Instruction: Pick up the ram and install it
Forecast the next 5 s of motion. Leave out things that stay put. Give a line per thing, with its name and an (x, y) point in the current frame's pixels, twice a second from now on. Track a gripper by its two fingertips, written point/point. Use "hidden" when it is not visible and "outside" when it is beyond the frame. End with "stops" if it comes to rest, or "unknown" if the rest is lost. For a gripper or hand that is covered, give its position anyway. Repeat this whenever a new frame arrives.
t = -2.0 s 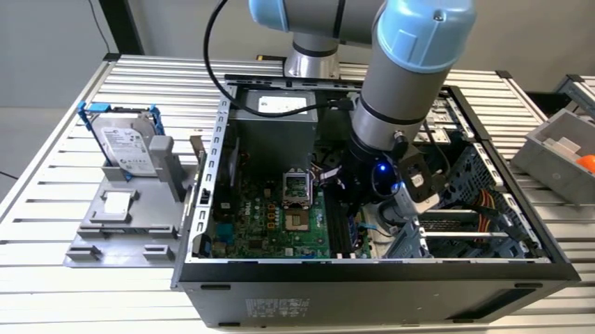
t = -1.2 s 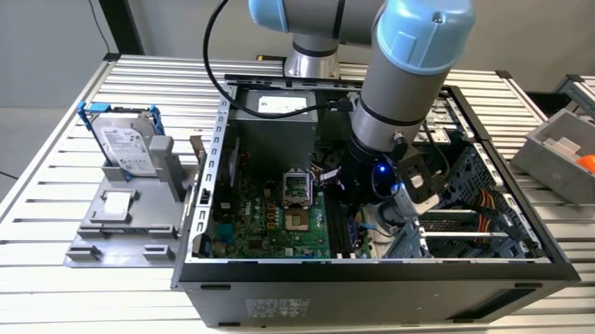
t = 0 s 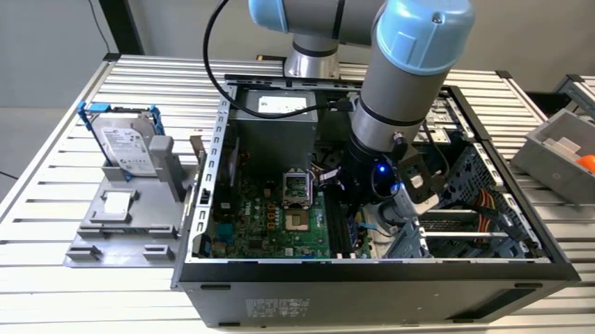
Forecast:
gripper: (349, 213)/(349, 213) (349, 213)/(349, 213) (349, 213)/(349, 213) (349, 213)/(349, 213) (348, 214)/(348, 214) (348, 214)/(348, 214) (375, 210)/(324, 209) (378, 205)/(325, 204) (381, 199)/(327, 197) (352, 203)/(352, 203) (352, 202)/(352, 202)

